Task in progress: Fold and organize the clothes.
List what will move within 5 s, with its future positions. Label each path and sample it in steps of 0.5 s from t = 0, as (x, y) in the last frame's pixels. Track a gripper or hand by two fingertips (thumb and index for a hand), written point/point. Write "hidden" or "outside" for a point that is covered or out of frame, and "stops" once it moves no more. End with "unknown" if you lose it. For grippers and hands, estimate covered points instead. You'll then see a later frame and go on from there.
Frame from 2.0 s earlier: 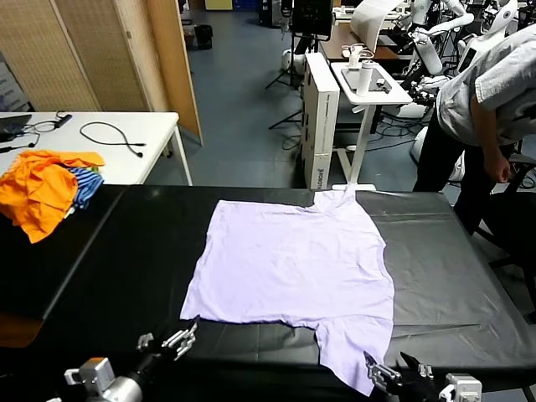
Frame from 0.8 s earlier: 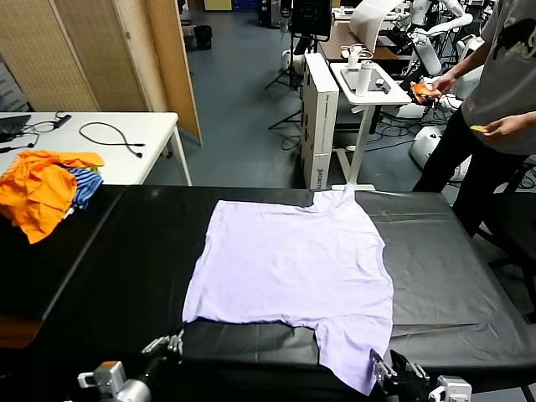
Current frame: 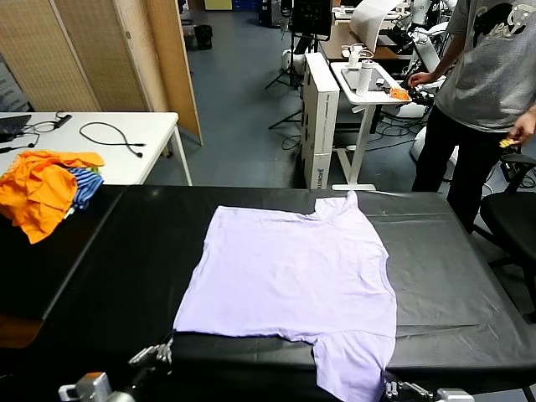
lavender T-shirt: (298, 283) (296, 282) (296, 263) (295, 260) (295, 257) (295, 256) (295, 257) (290, 264) (279, 281) (275, 287) (275, 287)
yellow cracker: (508, 143) (522, 151) (520, 150) (520, 149) (521, 148) (519, 149) (517, 149) (517, 150) (516, 151) (516, 146) (531, 8)
hand on the left: (411, 81)/(410, 86) (435, 100)/(429, 106) stops
hand on the right: (511, 137)/(513, 143) (523, 146)/(528, 150) (522, 145)/(526, 149) (522, 144)/(526, 149) (523, 143)/(527, 148) (521, 144)/(525, 149) (519, 144)/(523, 149) (518, 145)/(523, 150) (518, 146)/(523, 151) (518, 141)/(522, 147) (529, 14)/(525, 21)
robot's left gripper: (176, 328)/(179, 328) (181, 314)/(184, 314) (189, 267)/(192, 266) (192, 260)/(195, 259) (182, 262)/(200, 258) (175, 281)/(205, 275) (185, 285)/(204, 282) (187, 290)/(190, 289) (164, 319)/(168, 319) (141, 335)/(179, 331) (147, 300)/(183, 297)
robot's right gripper: (382, 359)/(378, 359) (377, 291)/(374, 291) (378, 261)/(375, 260) (374, 254)/(371, 254) (392, 266)/(363, 265) (402, 293)/(369, 293) (391, 298)/(377, 298) (382, 310)/(379, 310) (377, 326)/(371, 327) (396, 321)/(358, 325) (385, 260)/(352, 264)

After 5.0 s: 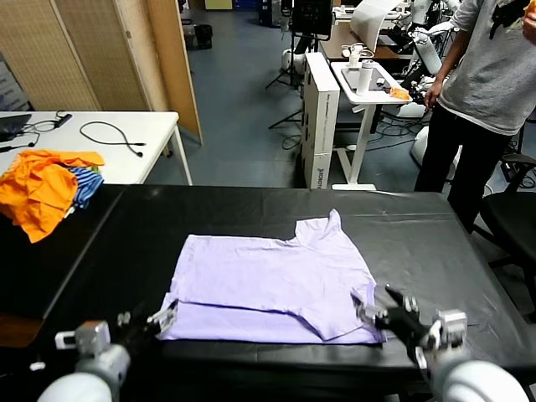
lavender T-shirt: (275, 287) (275, 287) (275, 287) (275, 287) (275, 287) (275, 287) (276, 287) (276, 287) (276, 290) (274, 298) (272, 305)
robot's left gripper: (147, 300)/(183, 297) (161, 256)/(191, 253) (177, 236)/(203, 233) (176, 234)/(202, 230) (177, 237)/(203, 233) (185, 240)/(203, 238) (195, 241)/(197, 241) (191, 235)/(194, 235) (184, 240)/(187, 240) (183, 257)/(186, 258) (176, 274)/(179, 274)
robot's right gripper: (385, 260)/(352, 264) (365, 233)/(337, 236) (363, 225)/(336, 227) (360, 220)/(335, 223) (350, 221)/(329, 225) (342, 225)/(335, 226) (340, 222)/(338, 222) (348, 221)/(346, 221) (360, 228)/(357, 228) (362, 257)/(359, 258) (368, 284)/(365, 285)

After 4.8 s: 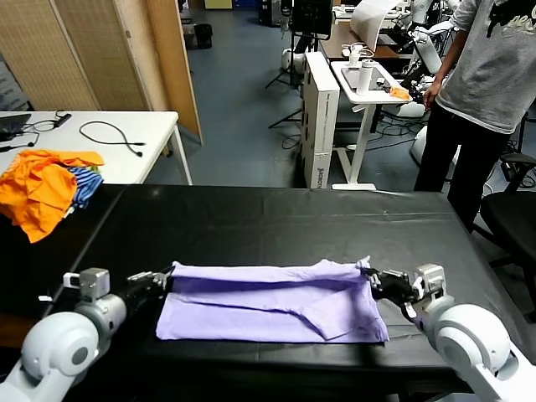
lavender T-shirt: (272, 304) (272, 307) (272, 307) (272, 307) (272, 306) (274, 301) (275, 296) (274, 294) (274, 294) (274, 294) (261, 293)
hand on the right: outside outside outside outside (498, 139)/(504, 142) (499, 141)/(506, 142) (500, 143)/(507, 142) (496, 143)/(505, 144) (495, 145)/(504, 145) (503, 141)/(510, 141) (515, 140)/(521, 141)
robot's left gripper: (176, 265)/(179, 265) (173, 285)/(177, 285) (156, 289)/(186, 292) (164, 275)/(194, 274) (167, 276)/(196, 273) (182, 278)/(187, 278) (189, 264)/(191, 264) (165, 256)/(193, 257) (157, 277)/(187, 274) (171, 284)/(188, 281) (177, 284)/(181, 284)
robot's right gripper: (366, 272)/(363, 273) (368, 299)/(365, 300) (383, 286)/(351, 294) (384, 264)/(353, 266) (380, 264)/(354, 263) (367, 260)/(365, 260) (368, 257)/(365, 257) (387, 252)/(356, 251) (391, 249)/(359, 248) (388, 249)/(356, 248) (388, 252)/(355, 251)

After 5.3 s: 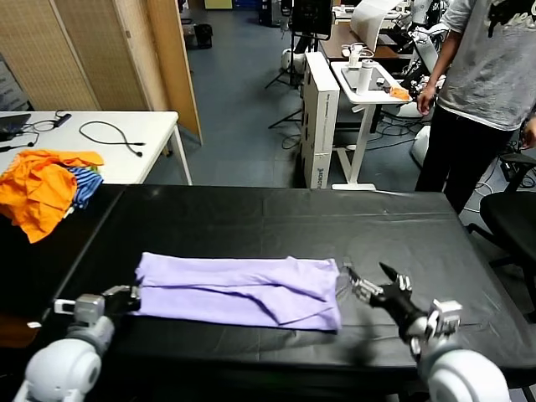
lavender T-shirt: (240, 291) (241, 290) (242, 288) (247, 288) (249, 289) (250, 289) (250, 290) (251, 290) stops
hand on the left: (429, 107)/(423, 115) (433, 106)/(427, 114) (436, 105)/(431, 113) (437, 105)/(431, 113) (438, 105)/(433, 114) (443, 98)/(437, 105) (449, 89)/(443, 94) (450, 86)/(444, 92) (443, 95)/(437, 101) (436, 103)/(430, 110) (434, 105)/(428, 112)
hand on the right: (524, 143)/(529, 147) (522, 144)/(526, 148) (519, 145)/(522, 150) (518, 146)/(522, 151) (522, 145)/(525, 151) (509, 131)/(512, 137) (492, 115)/(495, 120) (486, 111)/(489, 116) (496, 128)/(499, 132) (506, 144)/(510, 148) (508, 147)/(512, 152)
robot's left gripper: (147, 275)/(151, 275) (117, 257)/(122, 258) (204, 263)/(208, 262) (262, 259)/(265, 259) (277, 265)/(281, 264) (277, 284)/(304, 280) (221, 258)/(252, 257) (210, 263)/(242, 263) (205, 261)/(237, 261) (199, 260)/(231, 260) (202, 255)/(233, 255)
robot's right gripper: (379, 269)/(345, 272) (387, 296)/(351, 298) (391, 305)/(355, 306) (398, 313)/(361, 312) (393, 305)/(356, 306) (369, 283)/(334, 290) (324, 276)/(293, 284) (304, 291)/(278, 303) (292, 302)/(281, 308) (294, 320)/(288, 323) (325, 276)/(292, 286)

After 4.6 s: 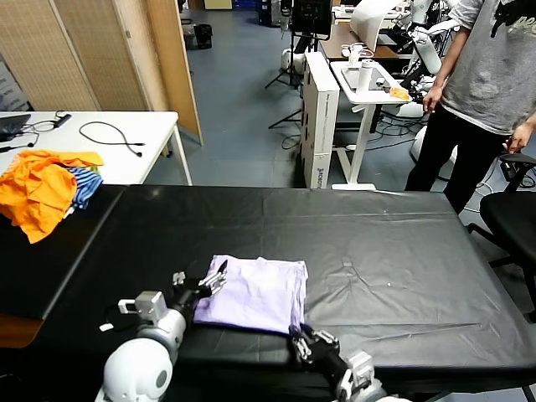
lavender T-shirt: (252, 294) (252, 294) (251, 295) (254, 294) (260, 293) (263, 292) (264, 292) (262, 292) (253, 288) (172, 281) (138, 275)
orange snack packet: (399, 94) (399, 94) (399, 94) (399, 94) (399, 94) (399, 94) (399, 94) (400, 94) (401, 93) (414, 85) (430, 86)
hand on the left: (435, 105)/(429, 112) (434, 105)/(428, 112) (433, 105)/(427, 112) (433, 105)/(428, 113) (434, 106)/(428, 113) (430, 104)/(425, 111) (418, 96)/(415, 103) (408, 90)/(406, 96) (400, 84)/(400, 89) (417, 76)/(417, 85) (430, 79)/(424, 87)
hand on the right: (508, 147)/(512, 152) (508, 147)/(512, 152) (508, 147)/(512, 152) (507, 147)/(511, 152) (506, 147)/(509, 152) (506, 146)/(509, 151) (509, 145)/(512, 149) (504, 140)/(507, 145) (490, 132)/(492, 139) (454, 104)/(456, 111) (444, 80)/(445, 86)
robot's left gripper: (199, 260)/(231, 259) (203, 256)/(233, 256) (202, 261)/(232, 261) (205, 259)/(235, 259) (205, 259)/(234, 258) (202, 257)/(231, 256) (206, 268)/(234, 264) (216, 272)/(236, 267) (219, 267)/(222, 266) (148, 253)/(153, 253) (104, 227)/(109, 227)
robot's right gripper: (301, 316)/(287, 322) (326, 269)/(294, 277) (318, 262)/(294, 264) (312, 263)/(292, 265) (310, 265)/(307, 266) (323, 252)/(300, 255) (358, 251)/(325, 254) (362, 250)/(329, 253) (365, 251)/(331, 254) (363, 254)/(330, 256) (359, 260)/(327, 261)

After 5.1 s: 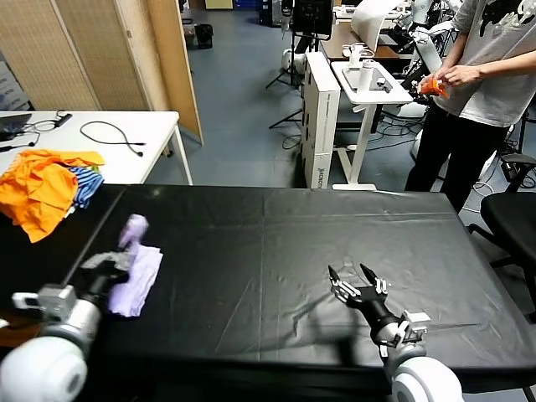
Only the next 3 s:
lavender T-shirt: (134, 274) (193, 284) (202, 285) (210, 286) (222, 287) (265, 280) (265, 280)
orange snack packet: (433, 87) (441, 96) (429, 94) (417, 91) (410, 79) (377, 68) (358, 75)
yellow cracker: hidden hidden hidden hidden (456, 92) (442, 83) (465, 23)
hand on the left: (432, 80)/(425, 87) (441, 85)/(432, 90) (430, 84)/(425, 90) (419, 83)/(417, 90) (414, 72)/(414, 81) (377, 62)/(379, 71) (411, 71)/(411, 79)
hand on the right: (444, 75)/(444, 82) (452, 86)/(454, 93) (456, 86)/(457, 94) (459, 86)/(460, 95) (461, 87)/(461, 96) (449, 79)/(450, 87) (469, 28)/(466, 36)
robot's left gripper: (120, 233)/(125, 233) (230, 258)/(234, 258) (238, 246)/(271, 250) (180, 229)/(215, 234) (166, 225)/(203, 231) (167, 231)/(203, 235) (156, 243)/(192, 241)
robot's right gripper: (361, 261)/(328, 262) (357, 265)/(325, 266) (324, 280)/(295, 282) (274, 292)/(246, 294) (267, 291)/(265, 291) (314, 280)/(308, 281) (367, 246)/(333, 256)

